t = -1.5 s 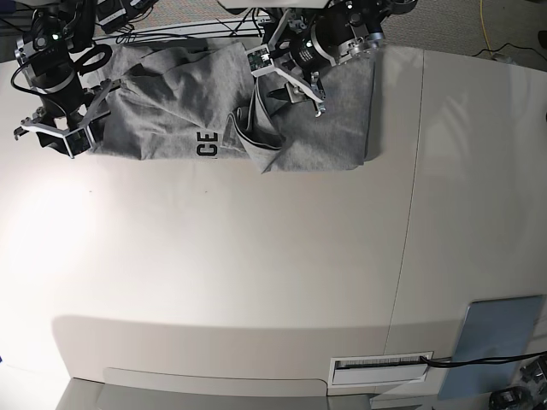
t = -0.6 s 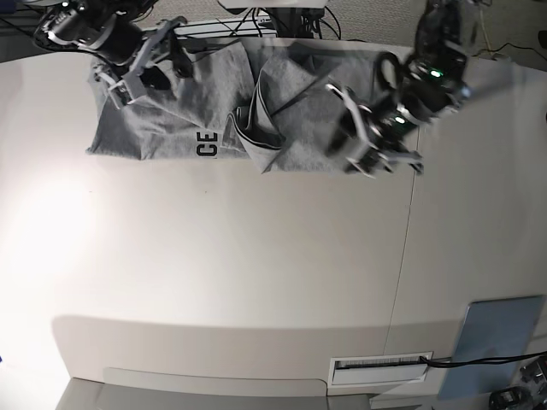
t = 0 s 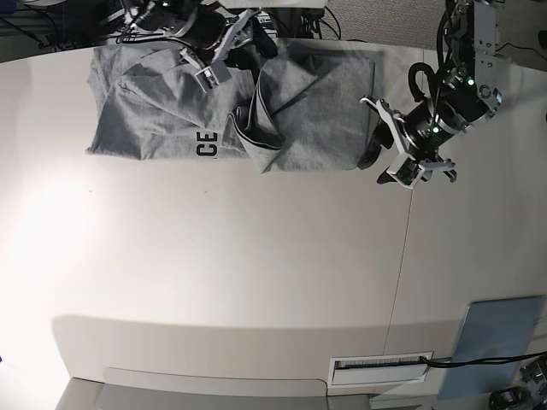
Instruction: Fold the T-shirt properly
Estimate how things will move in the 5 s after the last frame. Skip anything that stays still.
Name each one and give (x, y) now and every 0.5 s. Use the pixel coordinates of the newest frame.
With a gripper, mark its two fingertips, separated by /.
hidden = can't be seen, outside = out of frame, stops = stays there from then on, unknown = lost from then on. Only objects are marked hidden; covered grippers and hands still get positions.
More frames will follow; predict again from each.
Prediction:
robot's left gripper: (385, 182)/(368, 169) (385, 179)/(367, 166) (386, 178)/(369, 165) (393, 178)/(376, 165) (393, 178)/(376, 165) (392, 178)/(376, 165) (393, 177)/(376, 165) (393, 173)/(376, 160) (390, 164)/(373, 151) stops
robot's right gripper: (293, 40)/(276, 53) (298, 48)/(280, 59) (311, 59)/(296, 71) (284, 71)/(282, 73) (249, 77)/(236, 88) (276, 100)/(260, 114) (236, 148)/(220, 157) (179, 146)/(161, 151) (116, 105)/(88, 114) (129, 99)/(105, 107) (130, 95)/(108, 101)

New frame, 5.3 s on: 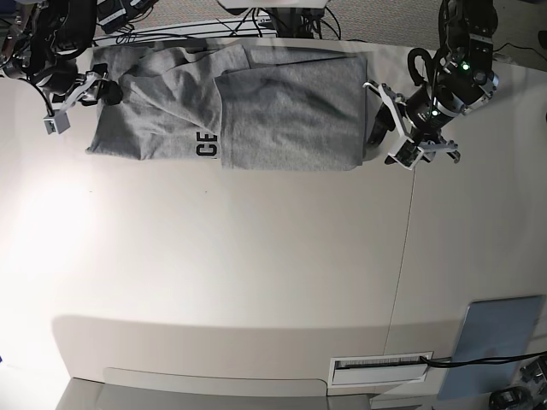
grey printed T-shirt: (231, 108) (232, 108) (205, 109) (192, 109) (225, 107) (238, 108) (245, 109) (244, 109) (266, 142) (270, 150) (270, 150)
robot's left gripper: (392, 163)/(375, 151) (392, 163)/(375, 151) (392, 163)/(375, 151) (369, 138)/(354, 127) (351, 119)/(337, 109) (355, 117)/(342, 107) stops
robot's right gripper: (137, 92)/(117, 97) (162, 89)/(145, 95) (112, 101)/(109, 101) (142, 120)/(137, 122) (265, 109)/(261, 112) (328, 85)/(312, 102) (288, 95)/(271, 109) (246, 94)/(230, 106) (287, 193)/(269, 204) (285, 168)/(273, 177) (266, 142)/(266, 142)

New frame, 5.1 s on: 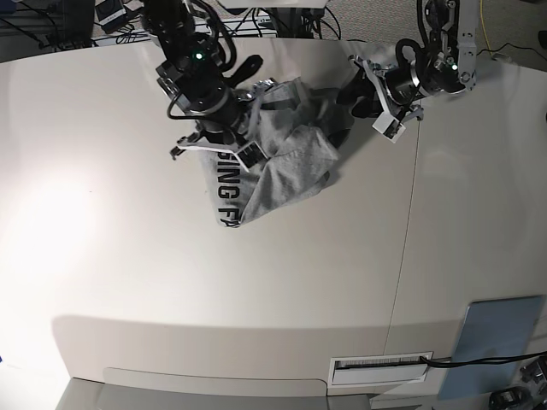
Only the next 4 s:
grey printed T-shirt: (270, 150) (270, 150) (277, 151) (281, 152) (279, 154) (287, 152) stops
robot's left gripper: (359, 116)/(345, 106) (358, 116)/(345, 106) (358, 116)/(344, 106) (336, 127)/(334, 124) (276, 81)/(274, 78) (356, 145)/(353, 143) (395, 155)/(394, 155) (443, 44)/(442, 43) outside
robot's right gripper: (258, 133)/(258, 133) (276, 153)/(275, 154) (329, 233)/(328, 234) (269, 256)/(269, 256) (250, 229)/(250, 229) (243, 176)/(243, 176) (207, 143)/(206, 143) (163, 24)/(163, 24) outside

